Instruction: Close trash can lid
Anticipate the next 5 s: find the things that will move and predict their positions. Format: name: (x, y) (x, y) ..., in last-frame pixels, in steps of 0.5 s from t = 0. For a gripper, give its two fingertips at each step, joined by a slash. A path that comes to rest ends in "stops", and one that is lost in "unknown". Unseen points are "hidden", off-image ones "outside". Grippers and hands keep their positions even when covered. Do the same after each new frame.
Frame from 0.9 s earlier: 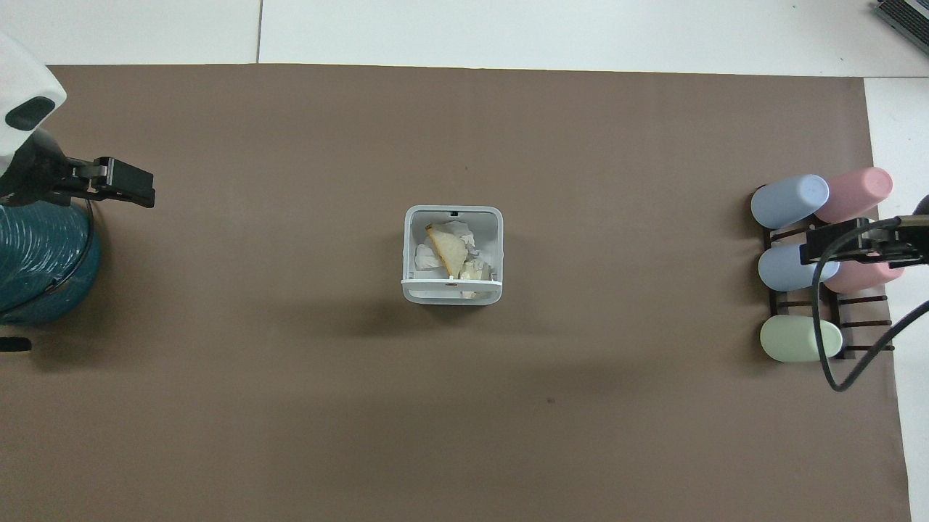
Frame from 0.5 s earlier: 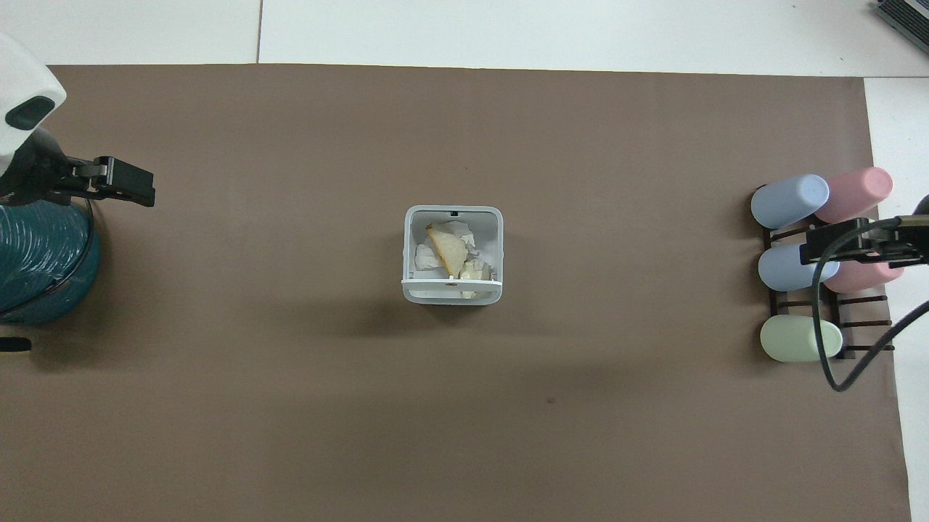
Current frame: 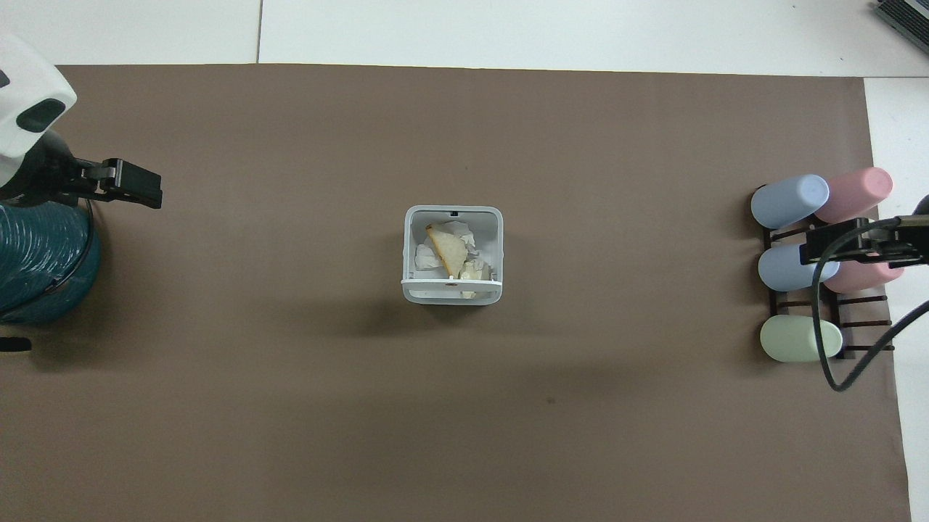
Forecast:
white trash can lid: (453, 289) (453, 289) (453, 289) (453, 289) (453, 289) (453, 279) (453, 262) stops
robot's left gripper: (155, 198)/(76, 197) (255, 249)/(179, 253) (313, 306)/(301, 309) (376, 318)/(373, 319) (417, 309)/(415, 311) (443, 262)/(441, 264) (442, 239)/(440, 241) (448, 235)/(446, 238) (451, 232)/(448, 235) (410, 201)/(407, 204) (328, 199)/(321, 204)

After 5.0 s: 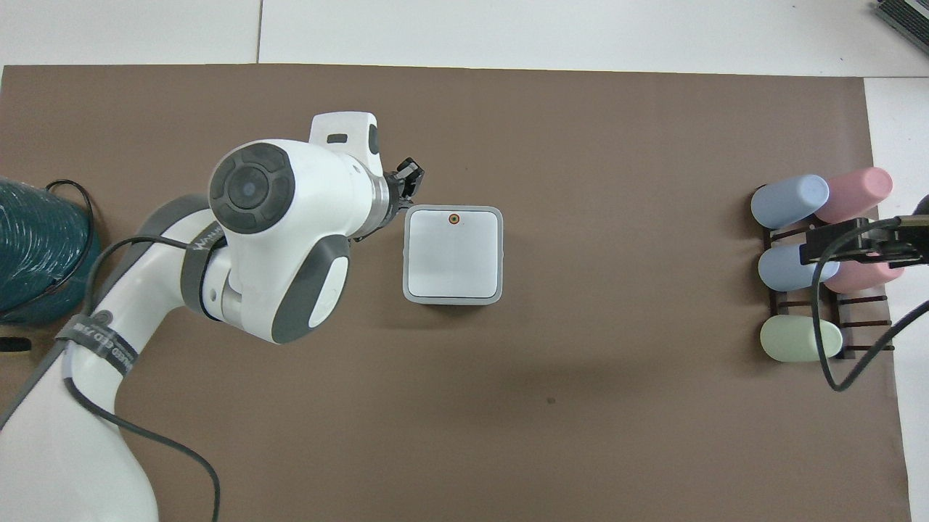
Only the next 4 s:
robot's left gripper: (319, 199)/(312, 203) (168, 222)/(150, 224) (121, 233)/(92, 231) (131, 212)/(73, 207) (133, 198)/(50, 192) (110, 202)/(26, 199) (110, 212)/(26, 209) (119, 215)/(36, 211) (121, 216)/(38, 212)

